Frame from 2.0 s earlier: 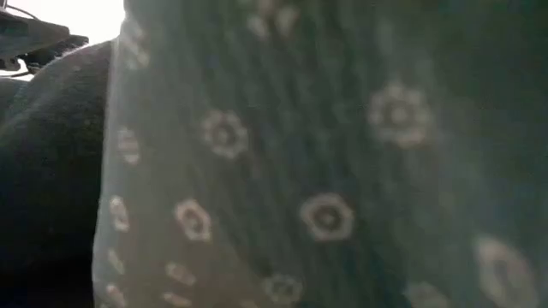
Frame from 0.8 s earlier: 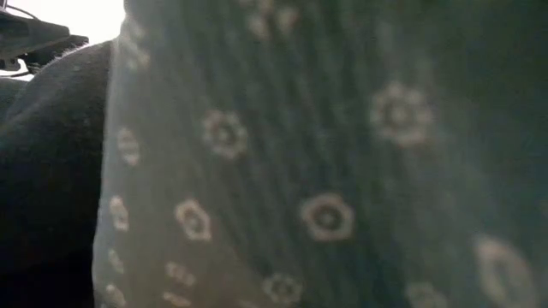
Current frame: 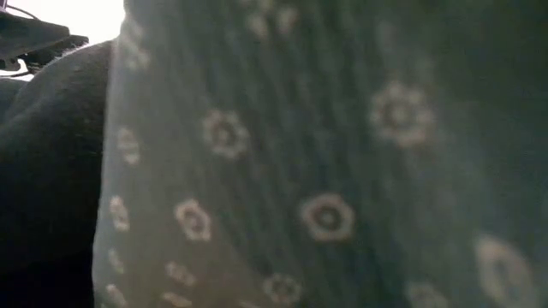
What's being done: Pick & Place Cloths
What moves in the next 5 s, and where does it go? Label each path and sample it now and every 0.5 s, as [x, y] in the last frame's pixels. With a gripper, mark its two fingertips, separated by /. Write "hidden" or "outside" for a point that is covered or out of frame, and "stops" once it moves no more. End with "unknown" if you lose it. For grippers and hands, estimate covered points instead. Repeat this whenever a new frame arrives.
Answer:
black robot gripper: [68, 32]/[88, 40] [68, 32]/[88, 40] [68, 32]/[88, 40] [68, 32]/[88, 40] [68, 32]/[88, 40] [68, 32]/[88, 41] [68, 33]/[88, 41] [68, 33]/[88, 41] [68, 33]/[88, 41] [67, 31]/[86, 42] [60, 22]/[74, 47]

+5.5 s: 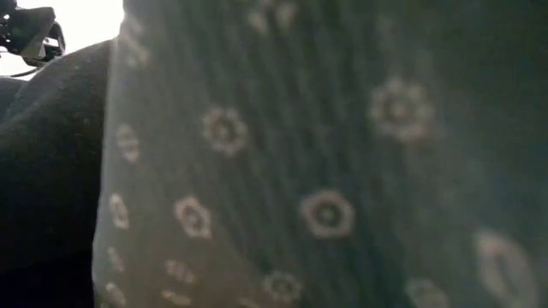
black robot gripper: [53, 14]/[62, 51] [62, 25]/[65, 52] [71, 37]/[69, 52] [79, 46]/[72, 52] stops

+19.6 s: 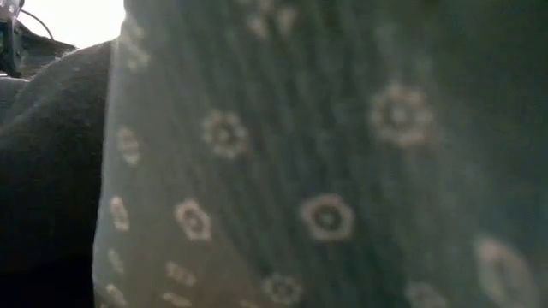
black robot gripper: [76, 48]/[70, 54] [98, 11]/[84, 18] outside outside outside outside outside outside outside outside [87, 13]/[120, 12]

